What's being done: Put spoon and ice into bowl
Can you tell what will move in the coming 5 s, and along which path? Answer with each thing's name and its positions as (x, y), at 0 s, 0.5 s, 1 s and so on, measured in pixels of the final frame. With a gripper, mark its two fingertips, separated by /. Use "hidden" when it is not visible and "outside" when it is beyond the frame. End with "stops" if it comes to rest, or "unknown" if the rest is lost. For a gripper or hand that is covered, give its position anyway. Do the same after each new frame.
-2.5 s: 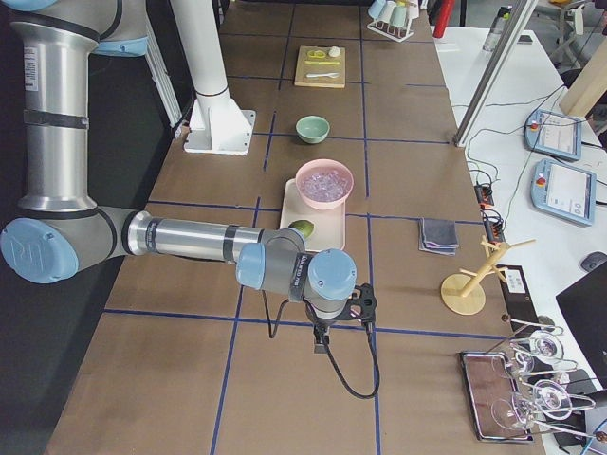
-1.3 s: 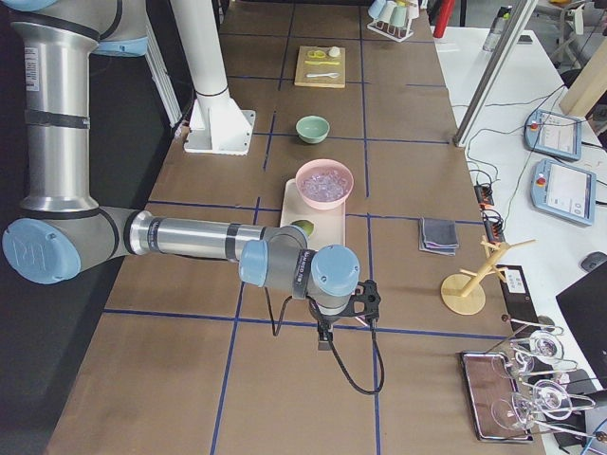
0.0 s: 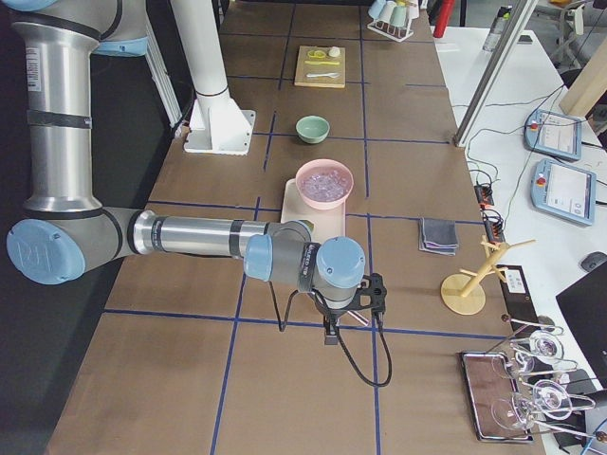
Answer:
white plastic spoon: (322, 75) (322, 75) (322, 75) (322, 75) (322, 75) (322, 75) (322, 75) (322, 74) (321, 76) (316, 84) (312, 93)
robot's left gripper: outside/(337, 0) (335, 12)/(335, 19) (330, 42)/(332, 50) (326, 59)/(328, 68) (322, 68)/(324, 77) (322, 71)/(323, 79) (321, 73)/(322, 78) (322, 75)/(322, 77) (321, 72)/(321, 74) (321, 70)/(321, 72) (315, 85)/(316, 87)
robot's right gripper: (328, 298)/(329, 334) (336, 293)/(338, 329) (348, 283)/(351, 319) (353, 268)/(354, 303) (354, 259)/(354, 294) (355, 253)/(355, 287) (356, 248)/(355, 282) (356, 247)/(355, 280) (357, 240)/(356, 274) (354, 211)/(353, 241) (348, 171)/(344, 198)

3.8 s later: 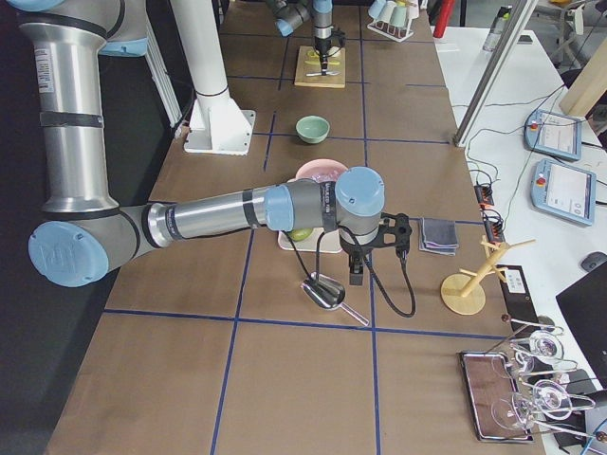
white plastic spoon: (322, 73) (318, 81) (313, 89) (309, 98) hidden hidden hidden hidden hidden hidden hidden
robot's left gripper: (322, 74)/(322, 75) (320, 70)/(320, 71) (320, 78)/(321, 79) (309, 100)/(310, 101) (308, 115)/(309, 117) (303, 119)/(305, 121) (303, 113)/(309, 121) (314, 93)/(321, 102) (316, 58)/(318, 69) (318, 33)/(318, 43) (320, 22)/(319, 32)
robot's right gripper: (357, 244)/(356, 278) (356, 225)/(356, 257) (349, 183)/(346, 211) (347, 162)/(343, 187) (346, 150)/(342, 174) (345, 146)/(341, 170) (341, 146)/(337, 169) (337, 145)/(334, 166) (332, 153)/(331, 174) (327, 167)/(326, 187) (322, 173)/(322, 190)

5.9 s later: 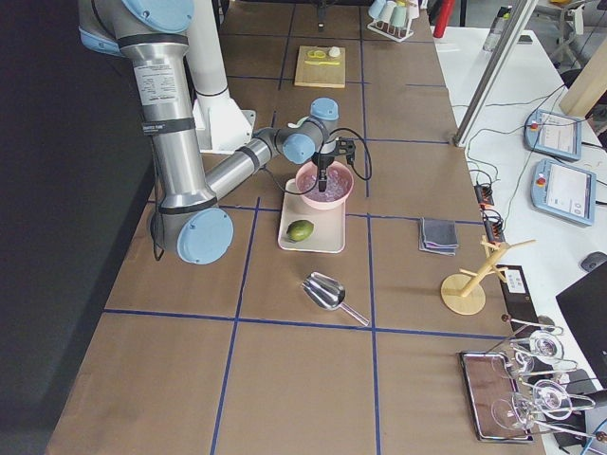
clear ice cube: (322, 189) (324, 179) (323, 164) (317, 140) (312, 125) (313, 130) (313, 135) (313, 135) hidden hidden hidden
robot's left gripper: (320, 22)/(319, 32) (320, 22)/(320, 32) (321, 20)/(320, 30) (323, 9)/(321, 21) outside/(327, 8) outside outside/(325, 0) outside outside stops
robot's right gripper: (322, 178)/(322, 191) (325, 180)/(325, 185) (326, 154)/(326, 159) (317, 126)/(317, 131) (314, 116)/(314, 120) (315, 111)/(315, 115) (316, 104)/(316, 114) (325, 102)/(324, 118) (344, 127)/(347, 145) (359, 182)/(368, 204) (355, 254)/(365, 285)

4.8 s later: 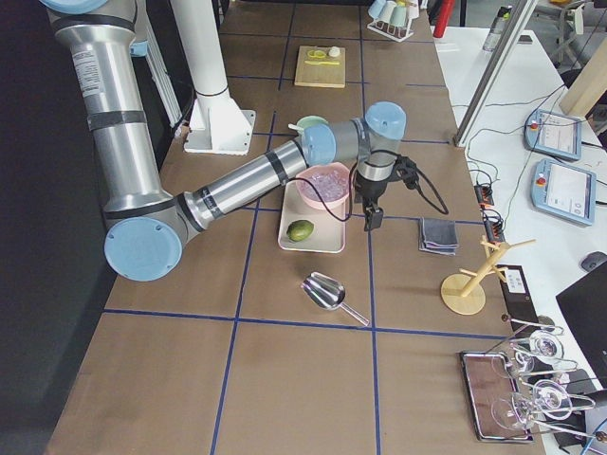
robot's right gripper: (357, 222)/(366, 250) (350, 283)/(358, 316) (340, 297)/(346, 332) (337, 304)/(340, 339) stops

